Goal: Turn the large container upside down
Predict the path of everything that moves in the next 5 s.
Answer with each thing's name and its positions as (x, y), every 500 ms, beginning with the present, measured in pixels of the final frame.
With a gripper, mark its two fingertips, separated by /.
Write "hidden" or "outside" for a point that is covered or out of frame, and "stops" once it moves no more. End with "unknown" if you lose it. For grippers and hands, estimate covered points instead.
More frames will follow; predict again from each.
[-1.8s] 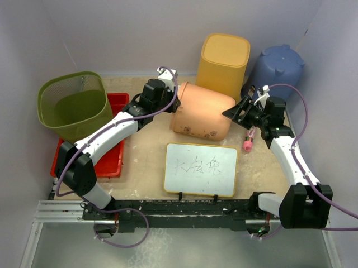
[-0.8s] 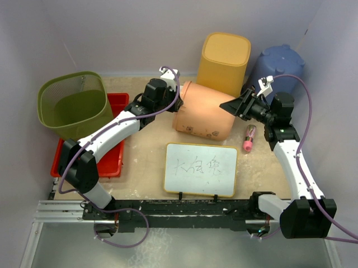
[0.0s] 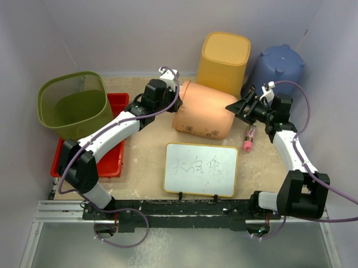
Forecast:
peach bucket: (204, 111) (207, 107) (207, 104) (196, 98) (176, 95) (167, 95) (165, 94) (156, 88) (145, 80) (145, 79) (146, 75)
robot's left gripper: (179, 102)/(182, 103) (175, 101)/(178, 102) (179, 116)/(181, 116) (177, 119)/(179, 119) (160, 110)/(165, 110) (151, 108)/(162, 109) (180, 98)/(191, 100) (182, 106)/(191, 109) (169, 100)/(178, 101) (166, 108)/(174, 109) (161, 92)/(169, 93)
robot's right gripper: (226, 107)/(233, 114) (227, 102)/(232, 108) (212, 105)/(215, 108) (202, 93)/(206, 96) (192, 84)/(196, 88) (229, 90)/(249, 96) (231, 111)/(250, 117) (239, 114)/(258, 121) (236, 117)/(255, 123) stops

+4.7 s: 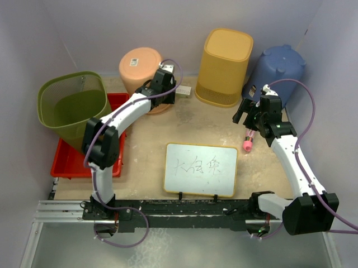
peach bucket: (145, 79) (146, 73) (146, 73) (145, 71) (142, 69) stops
robot's left gripper: (164, 98)/(172, 99) (173, 96)/(181, 98) (185, 105)/(191, 106) (169, 98)/(175, 99) (170, 93)/(178, 93) (179, 99)/(186, 100) (193, 101)/(200, 103) (179, 82)/(190, 84) (170, 100)/(183, 100) (173, 93)/(185, 92) (175, 96)/(188, 96)

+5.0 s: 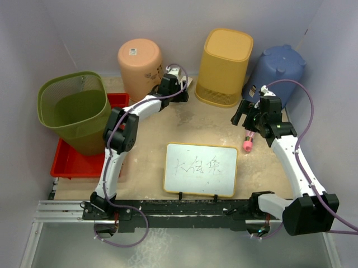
green mesh bin: (78, 112) (78, 112) (78, 112) (76, 112) (75, 100) (115, 81) (171, 95) (191, 103) (196, 112) (201, 115) (198, 116)
robot's left gripper: (176, 96)/(188, 97) (156, 73)/(176, 76) (92, 86)/(112, 82) (102, 94)/(103, 94) (90, 67)/(91, 67) (130, 54)/(131, 54) (175, 71)/(176, 70) (179, 81)/(180, 81) (171, 102)/(176, 100) (167, 103)/(177, 103) (161, 105)/(172, 106)
robot's right gripper: (232, 119)/(251, 125) (229, 119)/(247, 125) (227, 119)/(244, 124) (226, 118)/(243, 124) (225, 118)/(242, 124) (226, 116)/(242, 122) (228, 115)/(245, 121) (228, 116)/(245, 122) (225, 114)/(241, 121) (223, 117)/(237, 124) (223, 116)/(237, 124)

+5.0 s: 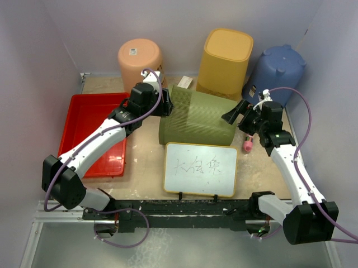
green mesh bin: (197, 116) (197, 114) (195, 114) (190, 113) (190, 113) (191, 112) (188, 111) (189, 109) (197, 104) (196, 105) (194, 107)
robot's left gripper: (162, 105)/(172, 106) (158, 104)/(170, 106) (154, 103)/(166, 104) (156, 103)/(166, 104) (157, 103)/(167, 103) (153, 102)/(163, 103) (152, 101)/(161, 101) (153, 98)/(162, 98) (153, 99)/(160, 99) (159, 118)/(166, 118) (157, 118)/(165, 118)
robot's right gripper: (223, 116)/(237, 124) (223, 115)/(235, 121) (222, 116)/(234, 122) (219, 115)/(229, 120) (219, 101)/(228, 104) (220, 116)/(231, 123) (216, 113)/(224, 119) (216, 106)/(223, 111) (211, 92)/(217, 94) (199, 90)/(204, 91) (216, 86)/(231, 88)

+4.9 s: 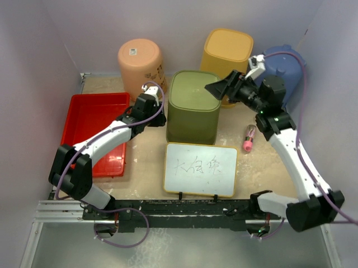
green mesh bin: (194, 107) (196, 107) (225, 113) (244, 120) (258, 126) (256, 121) stops
red tray: (93, 135) (93, 135) (93, 135) (93, 135) (93, 135) (93, 135) (93, 135) (92, 136) (108, 141) (123, 136) (141, 128)
pink-capped bottle: (249, 138) (249, 138) (253, 139) (267, 143) (286, 151) (297, 156) (298, 156) (300, 157) (303, 158) stops
robot's left gripper: (158, 119)/(165, 119) (161, 118)/(168, 117) (185, 113)/(191, 114) (206, 121)/(212, 122) (222, 124)/(227, 125) (193, 98)/(199, 99) (122, 113)/(131, 111) (123, 129)/(127, 128) (139, 132)/(142, 132) (143, 122)/(145, 121) (150, 109)/(151, 108)
robot's right gripper: (207, 86)/(219, 87) (250, 116)/(267, 127) (253, 125)/(267, 139) (280, 134)/(288, 154) (298, 120)/(305, 144) (266, 96)/(286, 107) (204, 93)/(221, 84) (193, 109)/(210, 99) stops

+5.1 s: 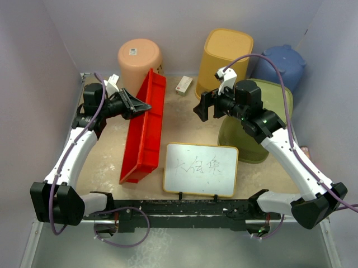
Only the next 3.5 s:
red tray: (143, 127) (153, 126) (144, 127) (129, 129) (127, 147) stops
robot's left gripper: (150, 108)/(151, 106) (149, 106)/(149, 105) (134, 108)/(138, 105) (104, 107)/(110, 104) (76, 115)/(90, 110) (112, 107)/(128, 104) (102, 109)/(120, 101) (97, 107)/(114, 97)
robot's right gripper: (194, 108)/(212, 100) (194, 109)/(212, 100) (194, 109)/(212, 100) (192, 109)/(210, 101) (192, 109)/(209, 101) (193, 108)/(211, 102) (198, 105)/(218, 100) (200, 103)/(221, 98)

